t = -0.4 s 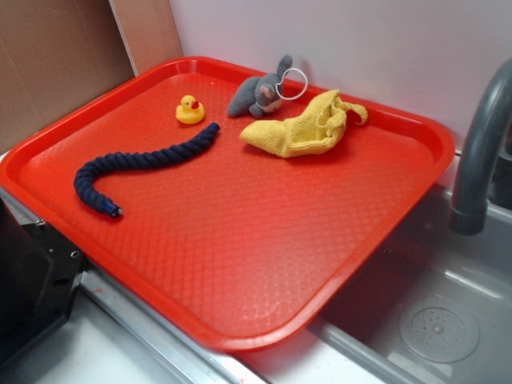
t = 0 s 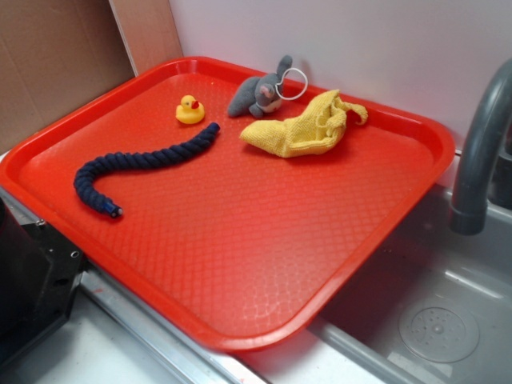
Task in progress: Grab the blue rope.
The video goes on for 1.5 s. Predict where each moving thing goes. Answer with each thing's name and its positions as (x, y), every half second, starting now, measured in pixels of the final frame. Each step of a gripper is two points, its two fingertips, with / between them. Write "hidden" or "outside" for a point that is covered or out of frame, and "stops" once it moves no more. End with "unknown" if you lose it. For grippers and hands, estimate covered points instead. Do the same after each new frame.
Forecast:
robot's right gripper: outside (82, 48)/(100, 72) (161, 125)/(161, 160) (193, 156)/(194, 173)

